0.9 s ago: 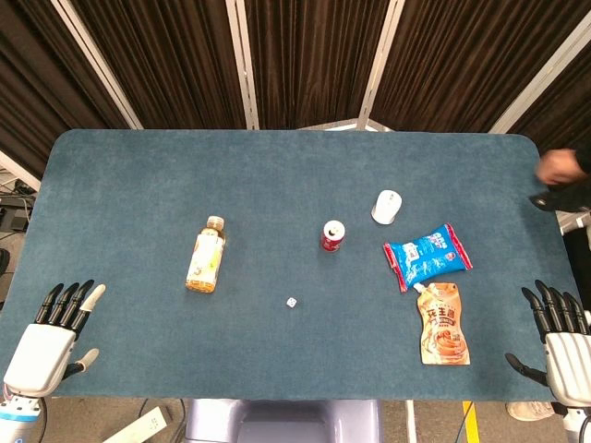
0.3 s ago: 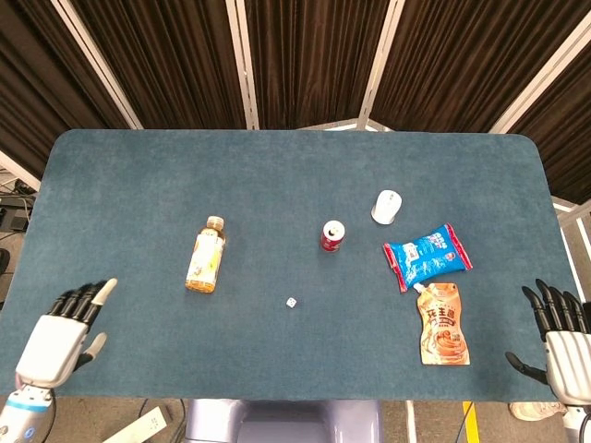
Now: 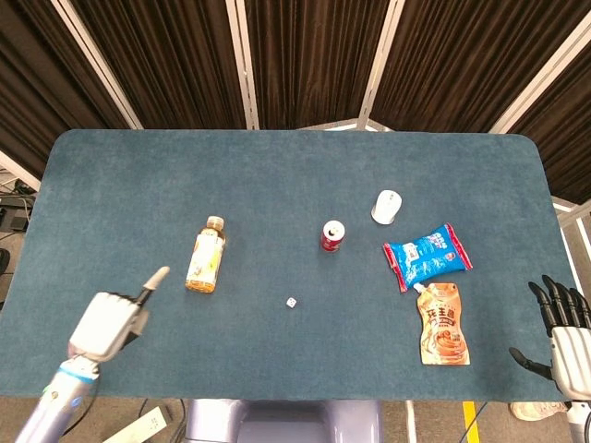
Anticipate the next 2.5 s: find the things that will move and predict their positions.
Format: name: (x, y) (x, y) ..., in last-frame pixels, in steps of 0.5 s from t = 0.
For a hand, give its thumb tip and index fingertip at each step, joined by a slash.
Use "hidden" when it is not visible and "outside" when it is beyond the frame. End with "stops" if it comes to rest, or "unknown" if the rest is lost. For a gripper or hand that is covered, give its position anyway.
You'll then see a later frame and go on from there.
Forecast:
left robot hand: (144, 314)/(167, 269) (222, 310)/(251, 275) (272, 324)/(298, 298) (272, 329)/(295, 303) (255, 339)/(280, 312) (231, 336)/(260, 301)
right robot hand: (511, 350)/(530, 283) (519, 341)/(542, 275) (531, 338)/(559, 272) (532, 341)/(560, 275) (530, 341)/(558, 276) (527, 343)/(554, 277)

